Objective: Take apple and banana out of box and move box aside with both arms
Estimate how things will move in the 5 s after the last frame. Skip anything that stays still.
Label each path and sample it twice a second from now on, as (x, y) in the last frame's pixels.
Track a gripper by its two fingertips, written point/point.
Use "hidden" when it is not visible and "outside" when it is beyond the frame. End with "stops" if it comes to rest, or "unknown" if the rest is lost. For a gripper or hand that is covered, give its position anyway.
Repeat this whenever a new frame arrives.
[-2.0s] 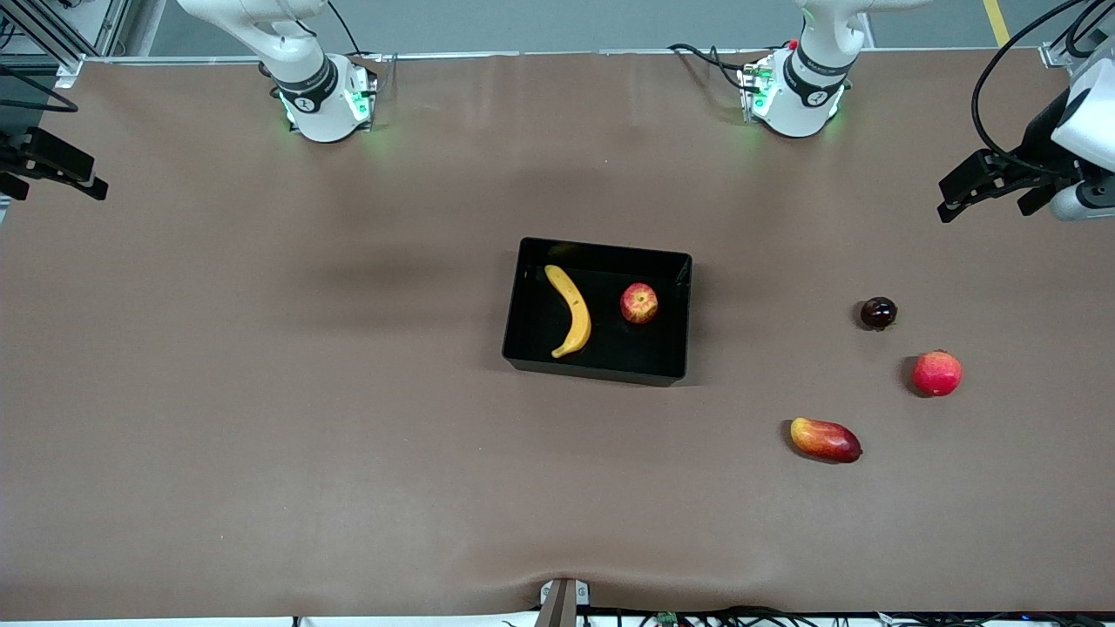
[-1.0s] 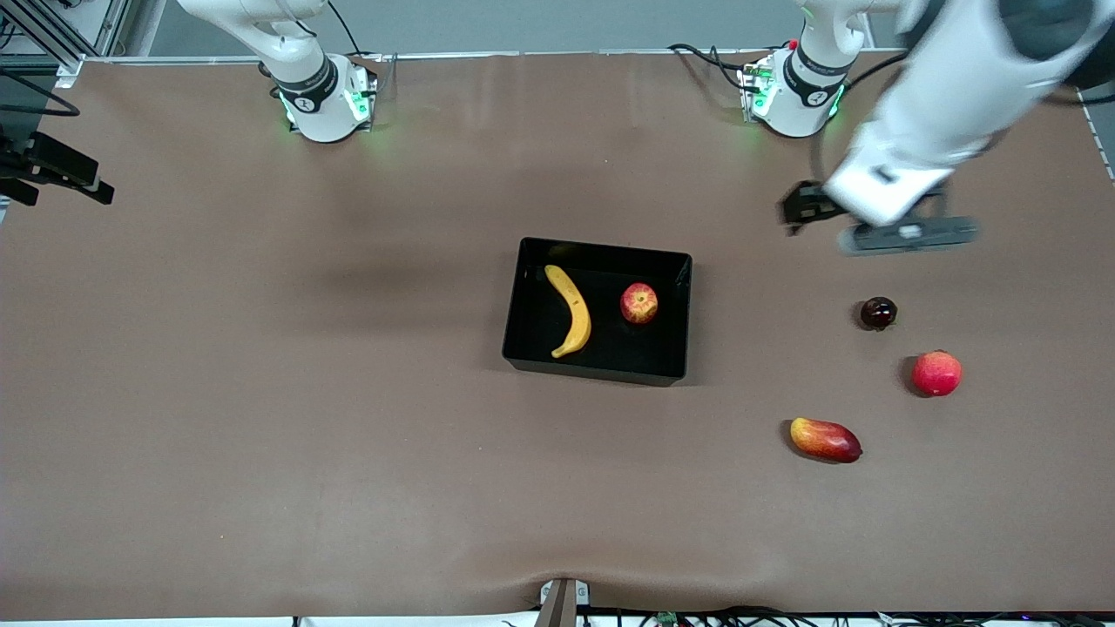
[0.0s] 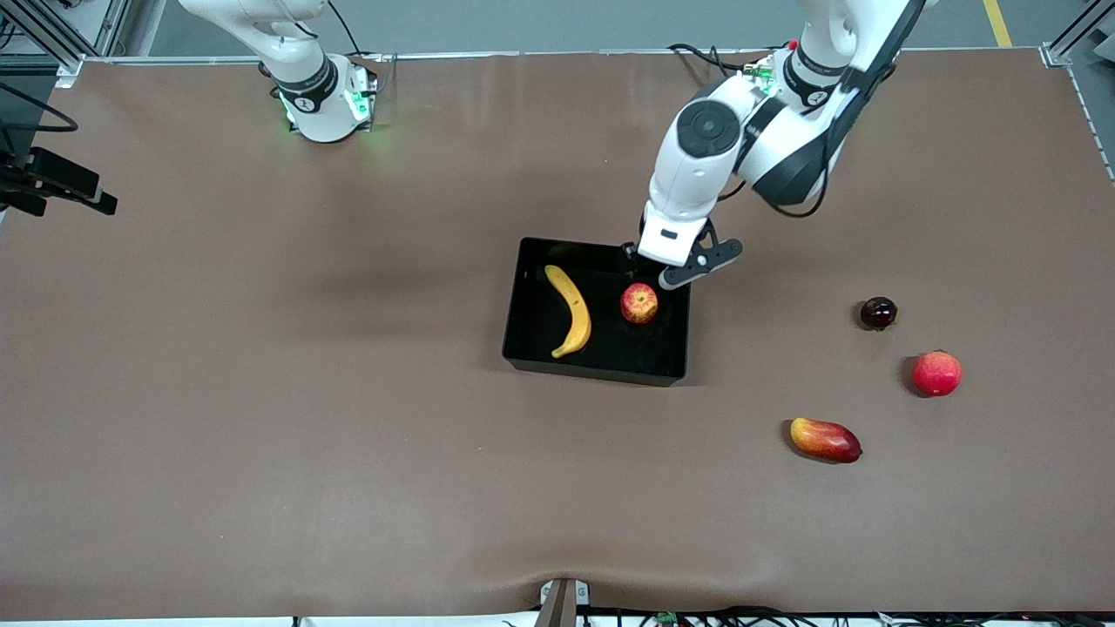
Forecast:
red-yellow apple: (639, 303) (639, 303) (639, 305) (642, 311) (661, 321) (747, 351) (820, 363) (842, 367) stops
robot's left gripper: (631, 273)/(676, 253) (619, 295)/(658, 274) (613, 307)/(651, 288) (621, 313)/(648, 300) (634, 315)/(663, 298) (732, 354)/(765, 337) (808, 359)/(840, 345) (827, 365)/(857, 353) (829, 377)/(870, 361) (791, 364)/(843, 354) (674, 317)/(729, 319)

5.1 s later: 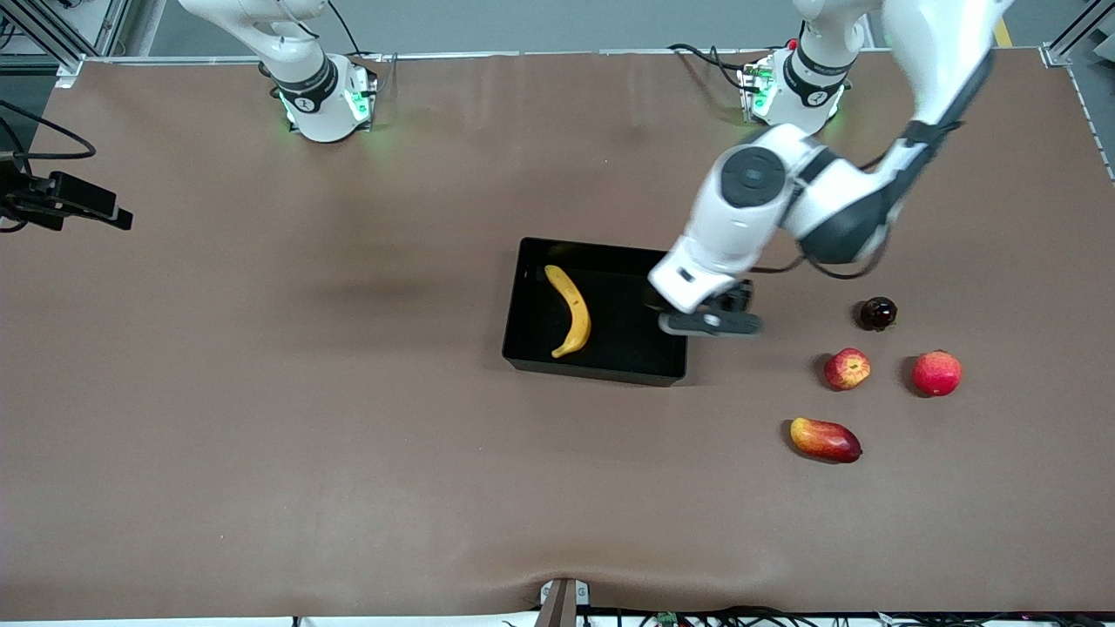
yellow banana: (571, 310) (571, 310) (570, 310) (562, 309) (555, 309) (633, 342) (710, 376) (850, 417) (900, 437) (906, 433) (895, 429)
robot's left gripper: (661, 312)/(715, 315) (583, 291)/(632, 301) (552, 296)/(596, 307) (551, 300)/(583, 309) (563, 311)/(579, 316) (584, 311)/(603, 315) (695, 368)/(716, 366) (849, 417)/(870, 413) (896, 437)/(914, 433) (902, 430)/(921, 426) (887, 429)/(913, 423)
robot's right gripper: (64, 223)/(128, 222) (81, 233)/(144, 232) (78, 235)/(144, 234) (65, 236)/(133, 236) (66, 233)/(133, 233) (68, 234)/(135, 234) (144, 240)/(208, 237) (298, 272)/(359, 273) (442, 289)/(493, 294) (498, 294)/(537, 298) (512, 305)/(516, 306)

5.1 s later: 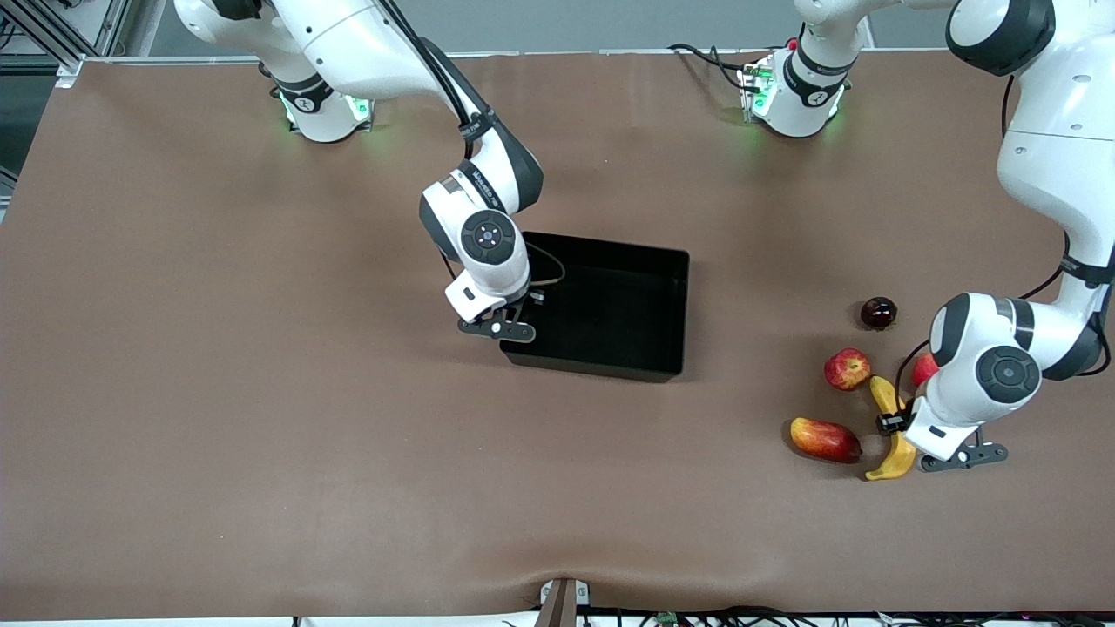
black box: (596, 307) (519, 320) (367, 337) (247, 340) stops
robot's left gripper: (888, 430)/(918, 424) (924, 445)/(984, 437) (935, 367)/(1001, 353) (952, 284)/(1030, 274) (932, 234)/(1012, 229) (923, 216)/(1001, 212) stops
robot's right gripper: (512, 306)/(514, 306) (426, 317)/(429, 317) (271, 333)/(273, 333) (165, 345)/(167, 345) (155, 340)/(157, 340) (145, 358)/(175, 357) (108, 409)/(163, 397) (137, 365)/(194, 358) (52, 242)/(121, 240) (14, 171)/(90, 171) (15, 181)/(95, 177)

